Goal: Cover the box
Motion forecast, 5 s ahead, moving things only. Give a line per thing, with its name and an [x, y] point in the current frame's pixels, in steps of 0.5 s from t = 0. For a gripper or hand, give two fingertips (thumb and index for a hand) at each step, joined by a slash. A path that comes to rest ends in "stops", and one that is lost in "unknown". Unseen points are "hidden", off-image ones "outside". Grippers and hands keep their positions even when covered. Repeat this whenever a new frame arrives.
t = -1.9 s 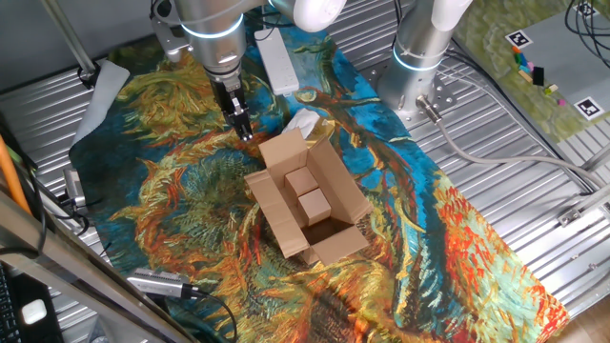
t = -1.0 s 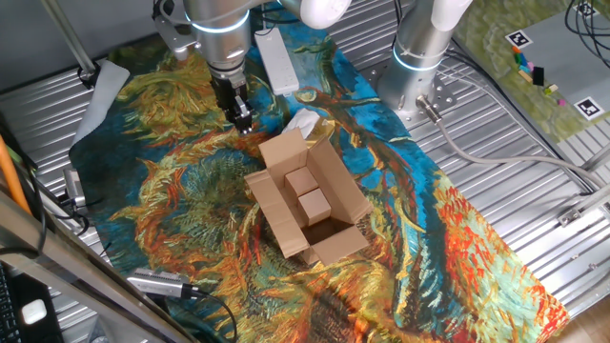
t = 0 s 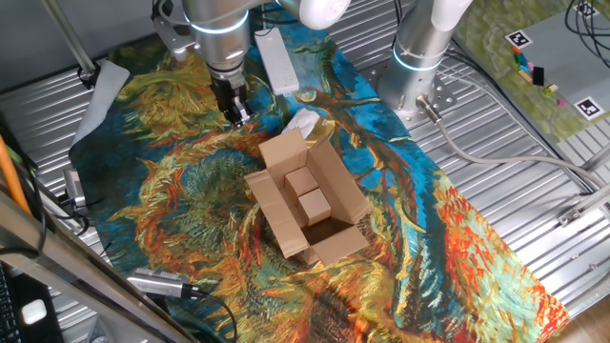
green block: [522, 59] [522, 59] [498, 52] stops
human hand: outside [588, 16]/[580, 12] [512, 43]/[498, 48] [510, 40]/[503, 46] [510, 38]/[503, 43] [519, 45]/[512, 43] [519, 52]/[513, 52] [530, 61]/[525, 58] [534, 65]/[531, 68] [535, 68]/[535, 78] [536, 71]/[539, 89]

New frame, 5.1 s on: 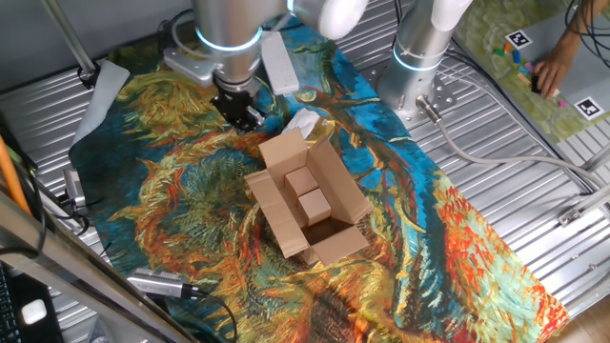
human hand: [536, 71]/[539, 89] [531, 78]/[538, 98] [541, 75]/[547, 91] [527, 68]/[535, 81] [522, 67]/[529, 76] [518, 65]/[523, 71] [510, 57]/[515, 61] [507, 41]/[504, 41] [507, 42]/[499, 38] outside outside
gripper: [241, 133]/[241, 133] [240, 133]/[240, 133] [241, 133]/[241, 133] [241, 133]/[241, 133] [242, 133]/[242, 133] [259, 130]/[259, 130] [286, 126]/[286, 126] [277, 131]/[277, 131] [275, 144]/[275, 144] [281, 162]/[281, 162] [289, 178]/[289, 178]

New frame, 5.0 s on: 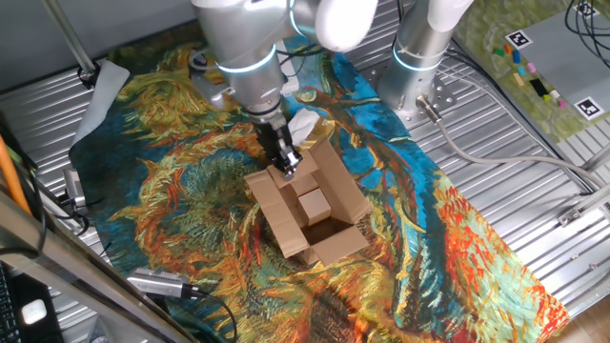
gripper: [289, 178]/[289, 178] [287, 178]/[287, 178] [286, 178]/[286, 178] [289, 168]/[289, 168] [293, 163]/[293, 163] [293, 162]/[293, 162] [293, 162]/[293, 162] [293, 162]/[293, 162] [301, 169]/[301, 169] [326, 212]/[326, 212] [346, 250]/[346, 250]

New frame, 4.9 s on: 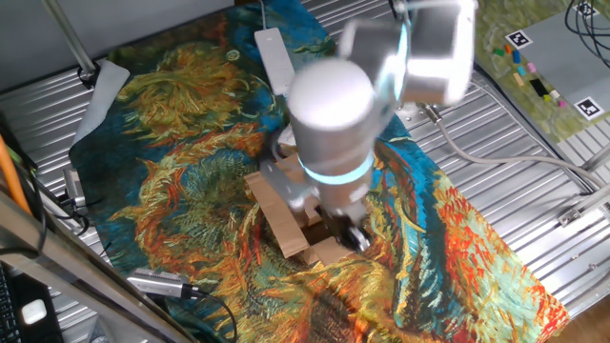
gripper: [343, 241]/[343, 241] [347, 248]/[347, 248] [346, 249]/[346, 249] [347, 249]/[347, 249] [350, 265]/[350, 265] [352, 272]/[352, 272] [348, 275]/[348, 275] [339, 261]/[339, 261] [324, 236]/[324, 236] [315, 232]/[315, 232] [313, 236]/[313, 236]

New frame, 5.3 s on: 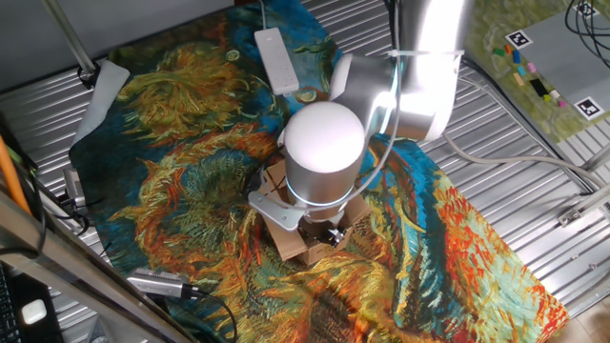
gripper: [313, 236]/[313, 236] [314, 217]/[314, 217] [322, 201]/[322, 201] [329, 195]/[329, 195] [330, 194]/[330, 194] [331, 194]/[331, 194] [331, 194]/[331, 194] [342, 183]/[342, 183] [360, 171]/[360, 171] [366, 170]/[366, 170] [352, 179]/[352, 179]

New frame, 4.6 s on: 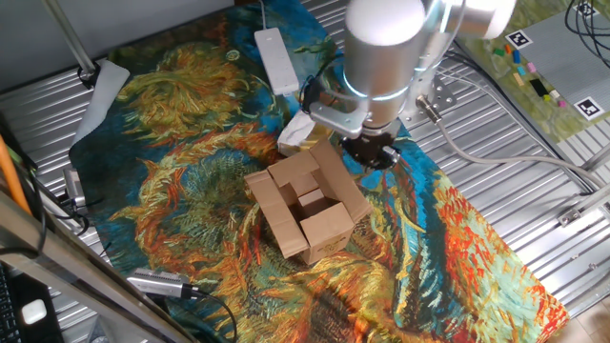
gripper: [367, 169]/[367, 169] [348, 180]/[348, 180] [329, 197]/[329, 197] [326, 210]/[326, 210] [327, 216]/[327, 216] [328, 219]/[328, 219] [327, 217]/[327, 217] [328, 206]/[328, 206] [327, 210]/[327, 210] [328, 215]/[328, 215] [328, 222]/[328, 222]

